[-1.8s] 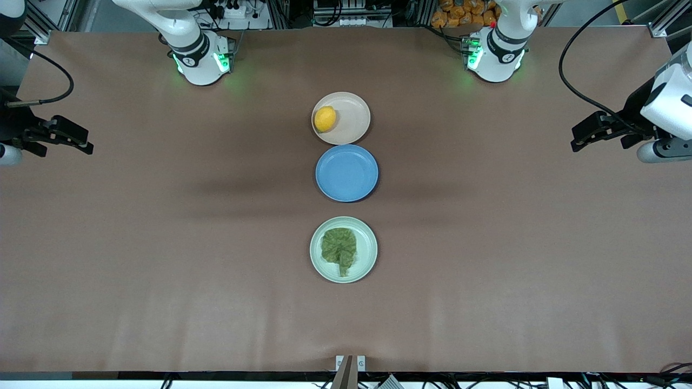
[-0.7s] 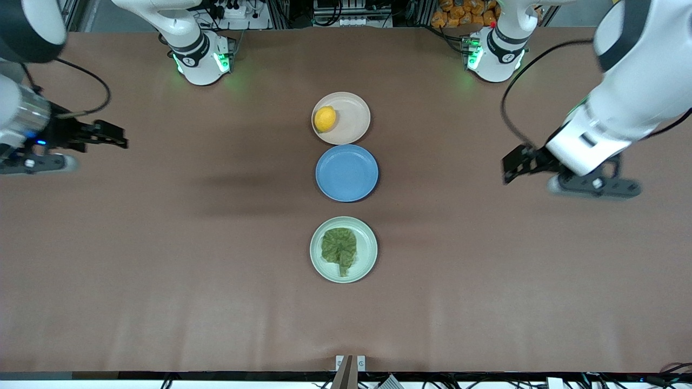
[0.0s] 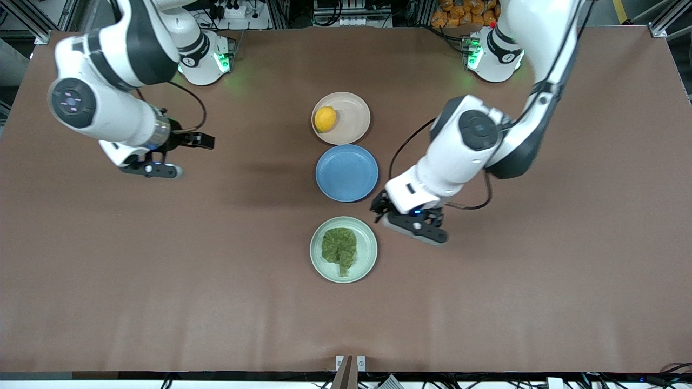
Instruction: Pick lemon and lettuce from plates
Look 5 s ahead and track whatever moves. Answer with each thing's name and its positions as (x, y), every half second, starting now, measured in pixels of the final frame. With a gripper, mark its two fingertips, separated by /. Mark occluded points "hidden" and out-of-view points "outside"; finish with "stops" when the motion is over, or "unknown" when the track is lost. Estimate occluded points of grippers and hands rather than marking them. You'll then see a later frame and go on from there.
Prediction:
yellow lemon: (324, 119) (324, 119) (324, 119) (324, 119) (324, 119) (324, 120) (324, 121) (323, 124) (310, 135) (278, 156) (232, 178)
green lettuce leaf: (339, 249) (339, 249) (339, 249) (339, 249) (338, 250) (342, 256) (346, 262) (348, 262) (359, 259) (403, 259) (475, 258)
pale green plate: (344, 250) (344, 250) (344, 250) (344, 250) (343, 250) (348, 256) (354, 262) stops
robot's left gripper: (376, 221)/(409, 235) (346, 238)/(376, 254) (329, 232)/(354, 248) (330, 232)/(354, 248) (329, 232)/(352, 247) (335, 240)/(340, 244) (349, 252)/(350, 252) (351, 252)/(352, 252) (355, 246)/(356, 246) (406, 248)/(407, 248) (485, 250)/(486, 250)
robot's right gripper: (179, 141)/(212, 144) (216, 129)/(247, 136) (251, 115)/(280, 126) (285, 113)/(309, 128) (307, 116)/(329, 130) (310, 116)/(332, 129) (316, 116)/(331, 126) (316, 118)/(332, 128) (304, 127)/(320, 137) (270, 153)/(288, 162) (222, 177)/(241, 184)

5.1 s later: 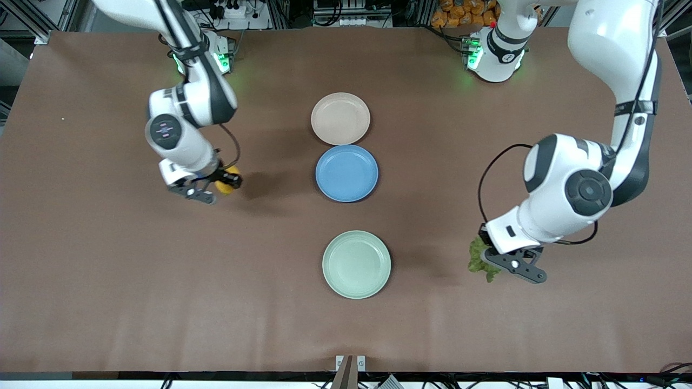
yellow lemon: (226, 180) (184, 190) (160, 193) (149, 198) (150, 210) (158, 219) (160, 218) stops
robot's left gripper: (490, 250)/(491, 250) (485, 249)/(486, 249) (500, 250)/(501, 250) (498, 252)/(514, 258) (528, 257)/(564, 268) (561, 232)/(604, 243) (602, 206)/(647, 213) (613, 191)/(659, 192) (621, 172)/(668, 172) (611, 159)/(659, 162) (617, 147)/(666, 153)
robot's right gripper: (215, 180)/(234, 186) (173, 193)/(193, 196) (137, 195)/(157, 195) (138, 198)/(159, 198) (138, 213)/(159, 212) (133, 218)/(163, 216) (121, 213)/(151, 207) (114, 207)/(143, 200) (119, 198)/(149, 191) (106, 198)/(138, 192) (59, 194)/(99, 186)

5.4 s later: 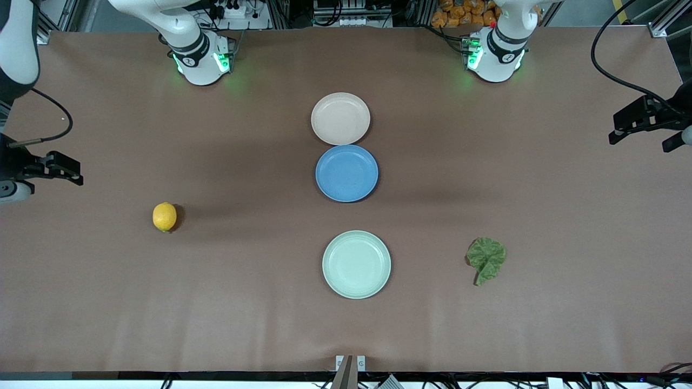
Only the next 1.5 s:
robot's right gripper: (35, 189)/(80, 181) (46, 183)/(92, 178) (42, 172)/(88, 170) (55, 166)/(98, 165)

